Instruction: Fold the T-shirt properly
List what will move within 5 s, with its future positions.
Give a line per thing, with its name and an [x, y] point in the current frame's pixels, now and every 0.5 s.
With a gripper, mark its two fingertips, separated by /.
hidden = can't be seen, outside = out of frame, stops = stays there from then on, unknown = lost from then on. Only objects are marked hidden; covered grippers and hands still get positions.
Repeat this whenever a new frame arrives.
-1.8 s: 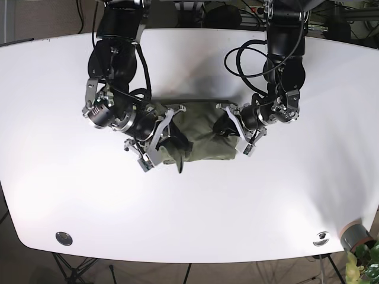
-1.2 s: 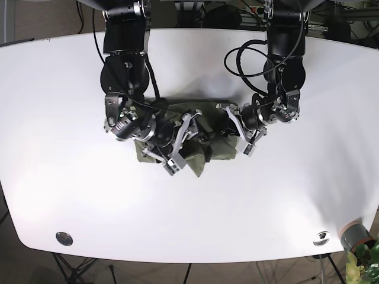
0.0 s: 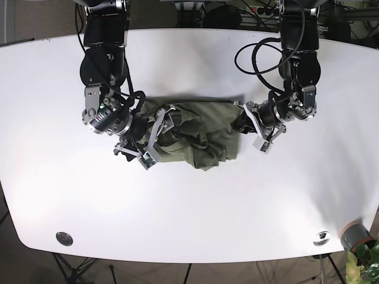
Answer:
robot's left gripper: [241, 132]/[238, 130] [232, 128]/[228, 126] [232, 128]/[229, 126] [232, 128]/[229, 126] [232, 128]/[229, 126] [232, 128]/[229, 126] [233, 133]/[230, 130] [248, 137]/[245, 135] [264, 135]/[261, 133] [263, 127]/[260, 125] [263, 127]/[260, 125]
robot's right gripper: [178, 137]/[157, 152] [172, 142]/[163, 147] [171, 153]/[168, 155] [210, 138]/[208, 140] [222, 149]/[219, 151] [227, 160]/[219, 166] [232, 146]/[212, 162] [213, 108]/[199, 119] [204, 103]/[191, 112] [189, 109]/[171, 121] [183, 112]/[180, 114]

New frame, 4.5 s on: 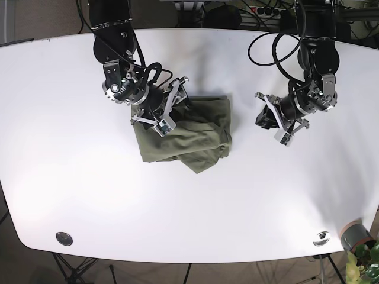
robot's left gripper: [263, 127]/[260, 125] [263, 127]/[260, 125] [263, 127]/[259, 125] [264, 127]/[260, 125] [266, 127]/[262, 125] [266, 127]/[263, 125] [266, 124]/[262, 122] [266, 124]/[262, 122] [266, 125]/[262, 123] [265, 124]/[261, 122] [254, 120]/[251, 118]
robot's right gripper: [189, 109]/[171, 121] [183, 112]/[180, 114] [199, 130]/[197, 132] [233, 120]/[231, 122] [238, 112]/[223, 127] [221, 141]/[206, 156] [227, 131]/[215, 145] [221, 138]/[220, 139] [220, 163]/[218, 164] [218, 178]/[216, 180] [231, 183]/[213, 195]

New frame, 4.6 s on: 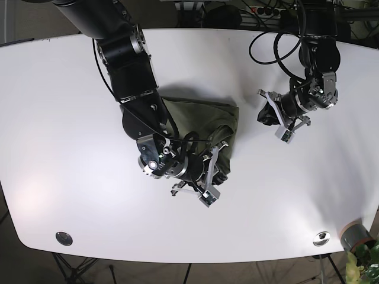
olive green T-shirt: [189, 133] [189, 132] [189, 132] [190, 132] [193, 131] [196, 130] [197, 129] stops
robot's left gripper: [265, 124]/[261, 122] [252, 120]/[248, 117] [241, 137]/[234, 131] [218, 142]/[210, 135] [229, 135]/[221, 130] [251, 150]/[242, 145] [264, 129]/[255, 125] [250, 146]/[242, 143] [239, 175]/[230, 171] [241, 195]/[233, 192] [257, 178]/[248, 173]
robot's right gripper: [221, 178]/[219, 180] [227, 190]/[210, 201] [201, 178]/[191, 184] [175, 161]/[172, 162] [162, 157]/[160, 157] [150, 163]/[147, 164] [151, 157]/[148, 158] [152, 149]/[149, 150] [156, 125]/[153, 126] [164, 119]/[161, 120] [168, 162]/[146, 171]

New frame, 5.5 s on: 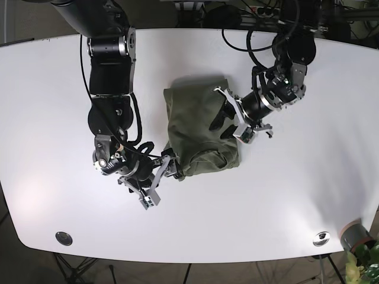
olive green T-shirt: [201, 128] [201, 128] [201, 129] [198, 131] [194, 135] [194, 135] [194, 135] [194, 136] [195, 139] [211, 141] [281, 126]
robot's left gripper: [224, 137]/[215, 130] [218, 118]/[209, 111] [219, 110]/[210, 104] [221, 108]/[213, 102] [220, 100]/[211, 94] [220, 106]/[211, 100] [222, 144]/[207, 137] [217, 169]/[187, 165] [206, 160]/[176, 153] [220, 154]/[193, 143] [281, 138]/[257, 128]
robot's right gripper: [179, 174]/[157, 182] [202, 168]/[181, 177] [189, 167]/[185, 168] [174, 182]/[171, 183] [180, 194]/[169, 197] [181, 196]/[157, 203] [154, 177]/[130, 184] [111, 170]/[91, 168] [104, 168]/[85, 165] stops

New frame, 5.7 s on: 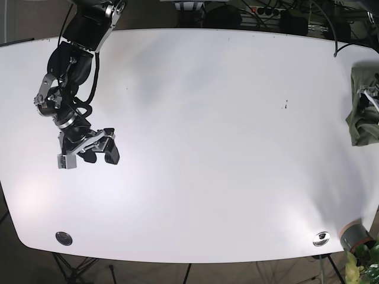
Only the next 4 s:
robot's left gripper: outside/[359, 106] [370, 150]/[350, 140] [327, 155]/[304, 149] [311, 93]/[286, 89] [295, 23]/[270, 20] outside [271, 1]/[252, 1] [271, 12]/[255, 13] [267, 19]/[250, 19]
robot's right gripper: [114, 162]/[95, 160] [133, 152]/[111, 155] [127, 127]/[104, 132] [121, 78]/[98, 82] [120, 16]/[99, 20] outside outside [142, 10]/[125, 10] [138, 20]/[120, 21]

